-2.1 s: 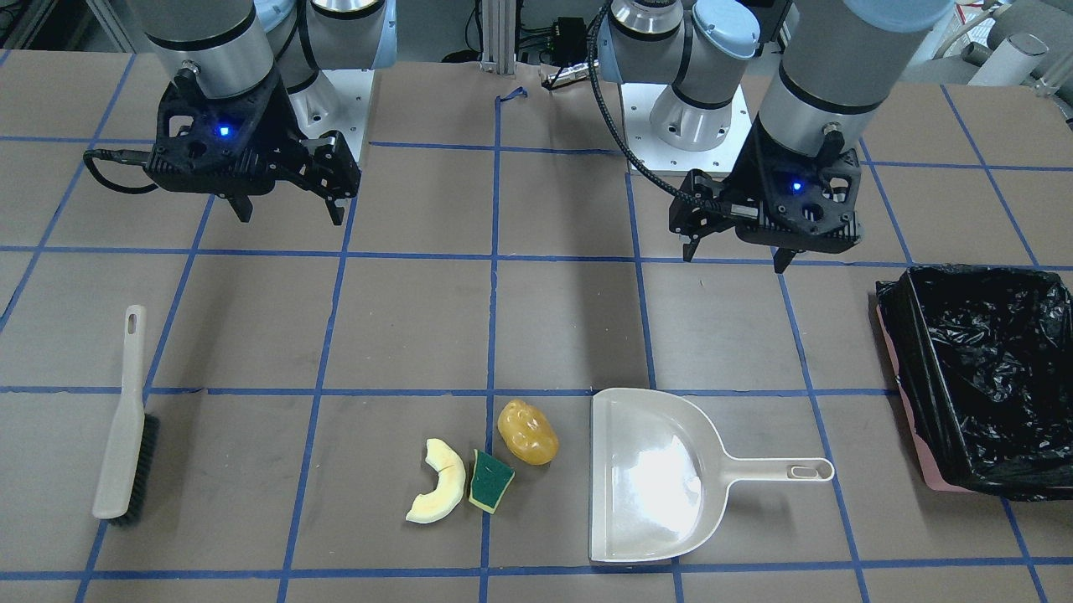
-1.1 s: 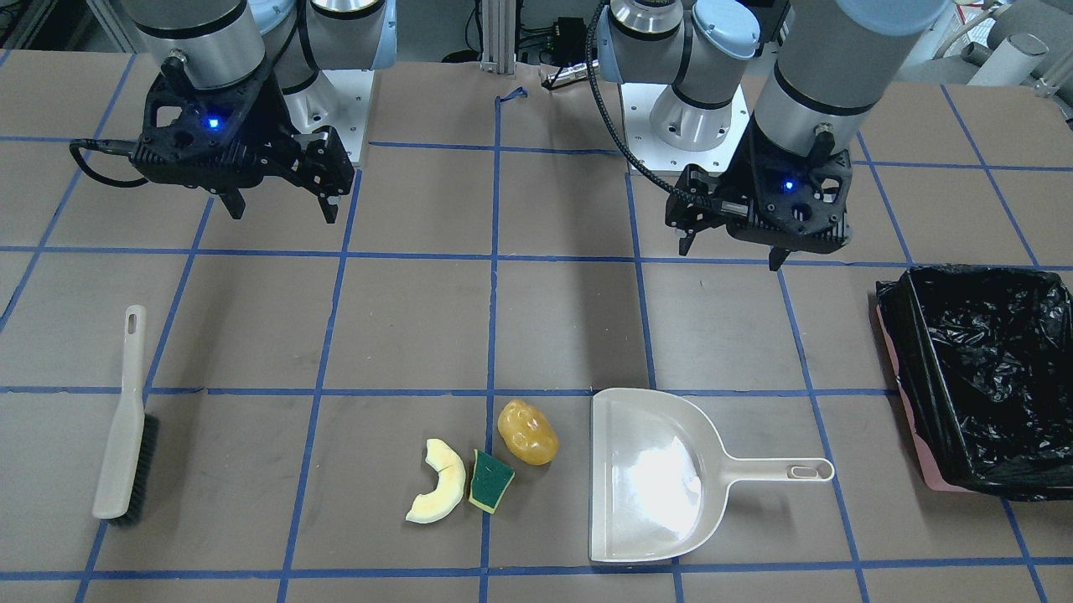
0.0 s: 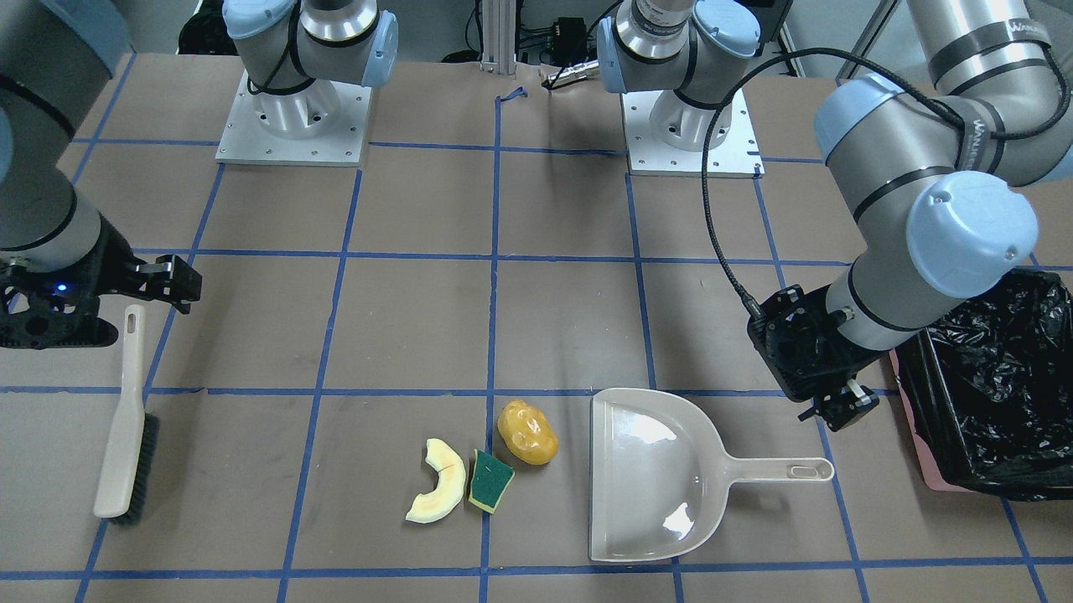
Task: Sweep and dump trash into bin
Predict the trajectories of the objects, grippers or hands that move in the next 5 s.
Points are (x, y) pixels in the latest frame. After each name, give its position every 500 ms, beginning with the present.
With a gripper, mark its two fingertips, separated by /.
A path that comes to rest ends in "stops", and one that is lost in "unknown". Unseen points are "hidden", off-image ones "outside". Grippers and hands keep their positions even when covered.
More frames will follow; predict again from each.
white hand brush: (126, 429) (126, 429) (126, 429) (126, 429) (126, 429) (127, 428) (136, 426) (171, 421) (212, 418) (271, 420) (330, 423)
robot's left gripper: (798, 414)/(758, 350) (781, 466)/(755, 396) (765, 501)/(748, 432) (752, 505)/(737, 437) (746, 507)/(732, 441) (739, 508)/(727, 443) (729, 509)/(718, 446) (723, 500)/(716, 458) (720, 485)/(718, 472) stops
robot's right gripper: (186, 307)/(102, 308) (156, 336)/(79, 350) (165, 336)/(95, 354) (171, 331)/(108, 346) (171, 331)/(115, 340) (162, 334)/(130, 339) (144, 333)/(123, 335) (173, 318)/(152, 318) (255, 319)/(234, 316) (332, 321)/(313, 317) (378, 324)/(360, 320)

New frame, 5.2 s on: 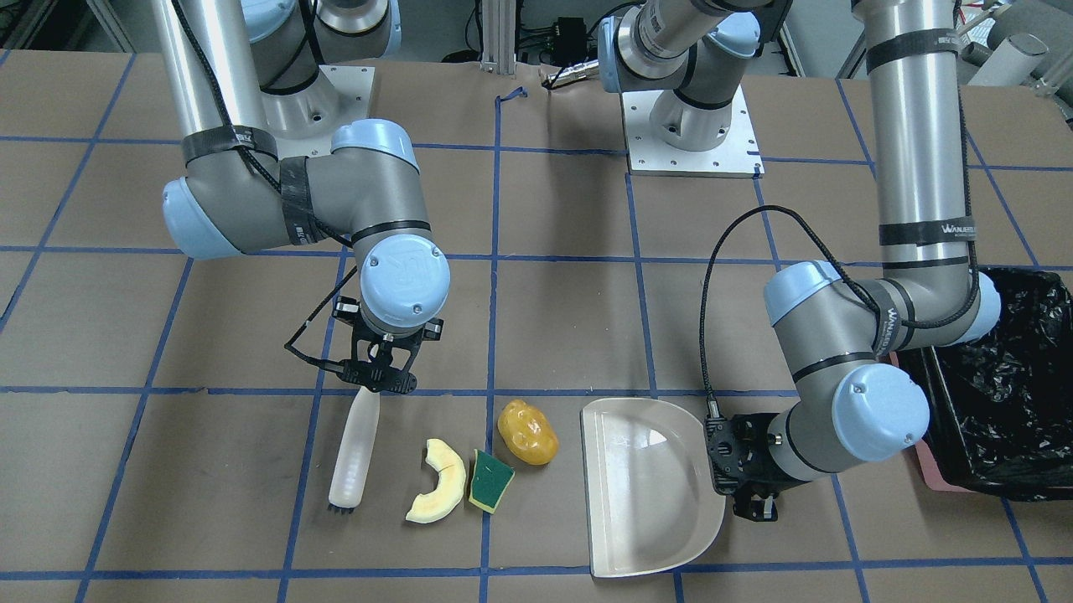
white hand brush: (359, 424) (378, 429) (397, 434) (417, 439) (432, 433) (447, 427) (462, 422) (479, 417) (494, 416) (509, 418) (523, 420)
yellow-brown potato: (526, 432) (526, 432) (526, 432) (526, 432) (528, 432) (530, 432) (535, 430) (543, 426) (552, 424) (563, 424) (575, 424)
pale curved melon slice: (441, 482) (441, 482) (442, 482) (443, 482) (455, 478) (468, 473) (482, 469) (496, 467) (511, 467) (524, 470) (539, 474)
green and yellow sponge: (490, 481) (490, 481) (490, 481) (490, 481) (499, 480) (509, 479) (522, 479) (537, 478) (550, 481) (563, 487) (577, 492)
robot's right gripper: (392, 330)/(375, 325) (413, 342)/(395, 337) (438, 348)/(420, 344) (446, 347)/(429, 344) (456, 345)/(439, 341) (467, 341)/(450, 337) (486, 334)/(469, 330) (502, 331)/(485, 327) (523, 338)/(507, 333) (541, 336)/(525, 330) (556, 337)/(540, 332)

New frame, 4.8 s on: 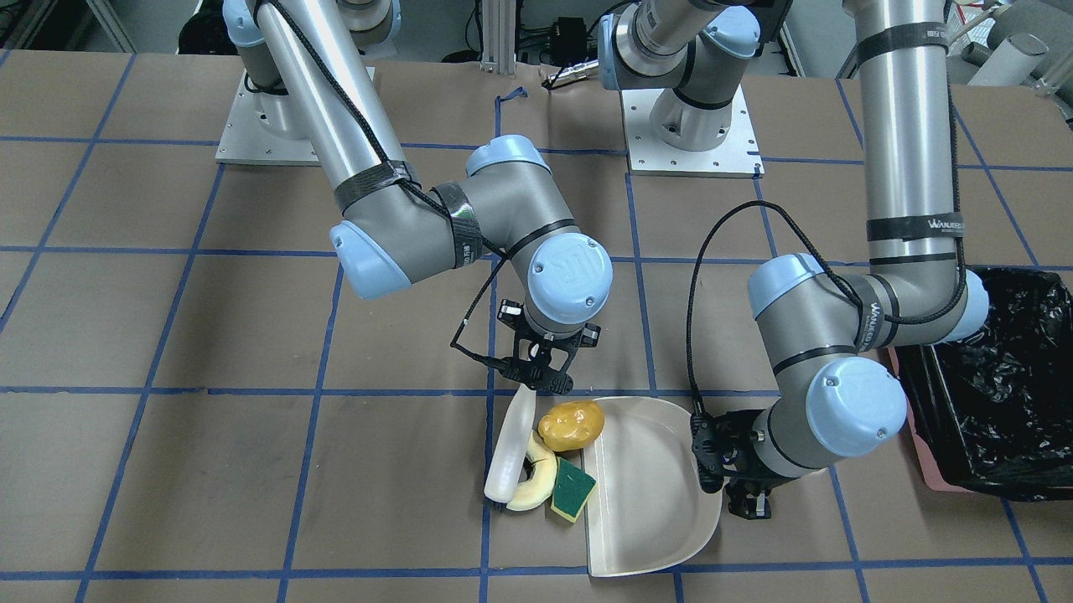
white hand brush: (518, 419) (533, 423) (555, 426) (579, 428) (599, 430) (601, 426) (603, 422) (548, 419) (463, 418) (378, 416) (291, 412)
white dustpan: (666, 482) (666, 482) (666, 483) (667, 484) (667, 484) (666, 484) (664, 484) (698, 481) (750, 476) (802, 471) (886, 417)
yellow-brown potato: (570, 424) (584, 425) (605, 428) (628, 430) (647, 432) (649, 433) (651, 434) (683, 429) (731, 422) (778, 415) (858, 363)
pale curved melon slice: (533, 472) (551, 478) (577, 481) (603, 484) (626, 486) (628, 487) (631, 489) (666, 486) (718, 481) (770, 476) (849, 423)
green and yellow sponge: (572, 491) (588, 494) (615, 497) (642, 500) (666, 502) (669, 502) (673, 501) (709, 496) (764, 488) (818, 480) (900, 430)
robot's left gripper: (715, 482)/(714, 475) (715, 482)/(714, 476) (716, 483)/(714, 476) (716, 483)/(715, 477) (716, 483)/(715, 477) (714, 484)/(713, 477) (713, 485)/(712, 478) (712, 485)/(711, 478) (751, 491)/(749, 484) (832, 471)/(829, 464) (936, 416)/(933, 408)
robot's right gripper: (551, 337)/(534, 331) (566, 341)/(549, 337) (584, 348)/(567, 344) (607, 342)/(590, 339) (626, 342)/(609, 341) (642, 339)/(624, 338) (620, 331)/(602, 328) (578, 318)/(560, 315) (509, 308)/(490, 304) (420, 306)/(400, 302) (335, 303)/(315, 301)

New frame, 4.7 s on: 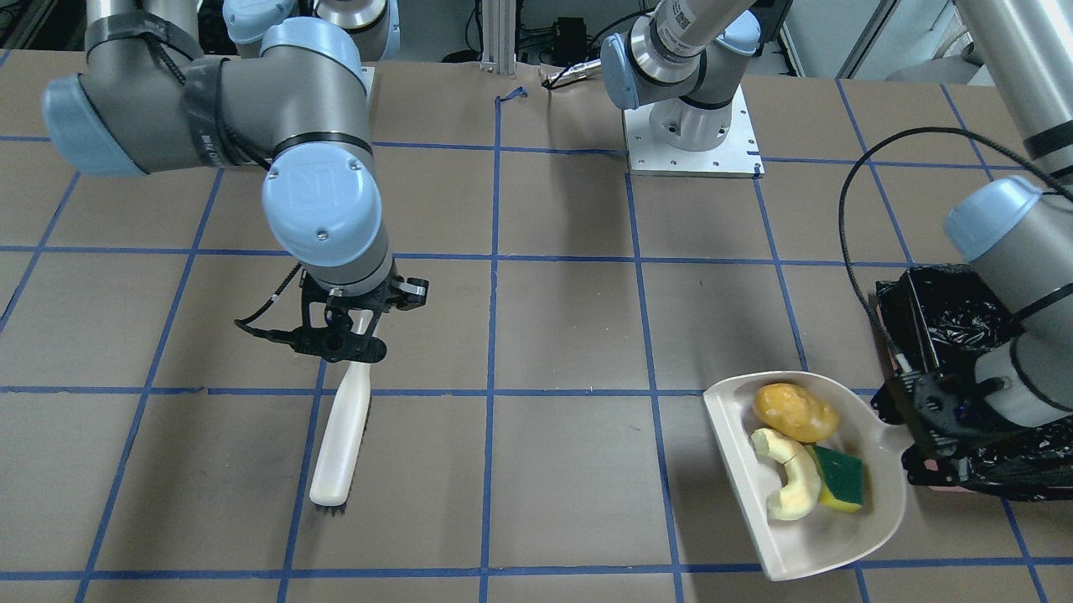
white hand brush: (345, 415) (257, 409) (205, 417) (157, 427) (126, 435) stops
white dustpan: (821, 469) (925, 385) (982, 353) (1034, 326) (1066, 312) stops
yellow-brown potato: (796, 412) (895, 333) (950, 304) (1000, 280) (1030, 268) (1031, 271) (1030, 271) (1028, 266) (1018, 272) (986, 306) (955, 340)
pale curved melon slice: (790, 474) (886, 392) (940, 361) (990, 335) (1024, 323) (1035, 330) (1040, 331) (1039, 328) (1029, 337) (997, 378) (966, 420)
green and yellow sponge: (838, 477) (937, 401) (990, 368) (1038, 340) (1068, 325) (1071, 331) (1071, 331) (1071, 325) (1061, 328) (1020, 350) (978, 372)
robot's left gripper: (870, 456)/(866, 449) (970, 392)/(967, 384) (1061, 336)/(1058, 329) outside outside outside outside outside outside outside outside
robot's right gripper: (387, 305)/(366, 302) (301, 306)/(281, 304) (229, 328)/(208, 327) (194, 332)/(174, 331) (161, 343)/(141, 343) (147, 354)/(127, 354) (151, 350)/(131, 350) stops

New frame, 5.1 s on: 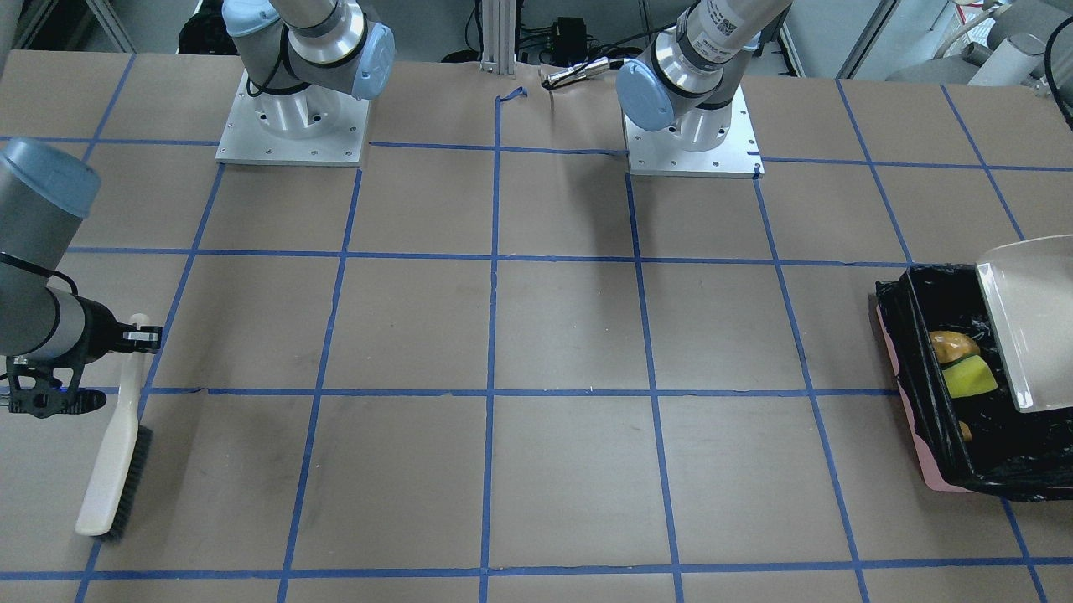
white dustpan: (1071, 313) (1071, 323) (996, 355) (873, 401) (759, 444) (705, 467) (690, 475) (688, 479) stops
robot's left gripper: outside outside outside (956, 395)/(953, 387) (814, 434)/(811, 426) (752, 464)/(750, 456) (740, 484)/(739, 477) (739, 487)/(738, 479) (737, 491)/(736, 477) (746, 515)/(738, 452) (772, 484)/(756, 413)
robot's right gripper: (155, 346)/(135, 346) (155, 347)/(135, 347) (156, 347)/(135, 346) (173, 346)/(110, 345) (159, 349)/(90, 347) (116, 334)/(35, 330) (98, 277)/(10, 271) (175, 258)/(86, 247) (256, 222)/(167, 213) (263, 219)/(174, 211) (265, 230)/(173, 224)

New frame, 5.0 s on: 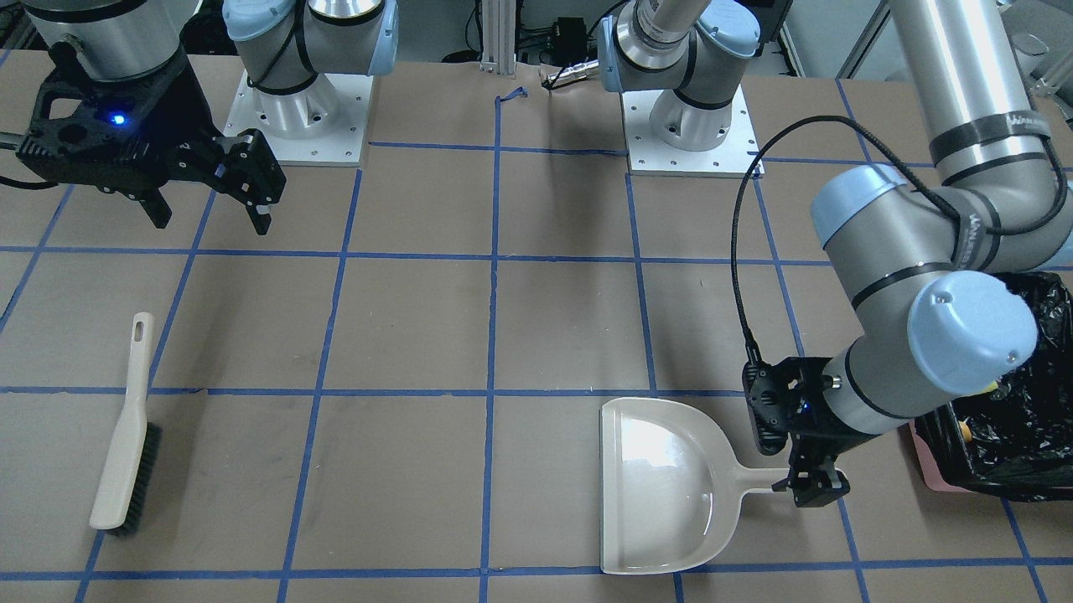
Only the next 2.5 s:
robot's left gripper: (771, 488)/(756, 417) (791, 420)/(744, 353) (813, 362)/(736, 321) (795, 281)/(712, 269) (768, 253)/(682, 247) (774, 255)/(686, 251)
robot's right gripper: (263, 230)/(171, 223) (284, 228)/(190, 229) stops

